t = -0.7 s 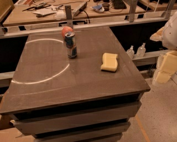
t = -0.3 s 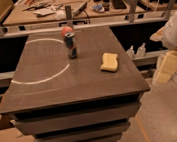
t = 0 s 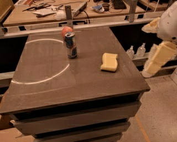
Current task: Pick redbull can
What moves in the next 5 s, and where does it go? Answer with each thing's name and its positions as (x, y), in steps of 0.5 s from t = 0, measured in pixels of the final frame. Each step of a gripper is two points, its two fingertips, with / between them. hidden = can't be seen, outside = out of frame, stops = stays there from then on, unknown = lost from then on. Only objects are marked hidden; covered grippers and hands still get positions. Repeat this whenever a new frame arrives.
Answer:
Red Bull can: (71, 45) (71, 45) (71, 45) (71, 45) (71, 45) (71, 45) (71, 45) (71, 45) (71, 45) (69, 45) (70, 41)
robot gripper: (145, 75)/(143, 29) (121, 63)/(124, 23) (105, 57)/(113, 21) (97, 56)/(108, 20) (95, 55)/(109, 19) (95, 54)/(110, 23) (89, 54)/(103, 27) (81, 55)/(91, 29) (72, 55)/(80, 32) (65, 50)/(71, 38) (65, 43)/(70, 35)

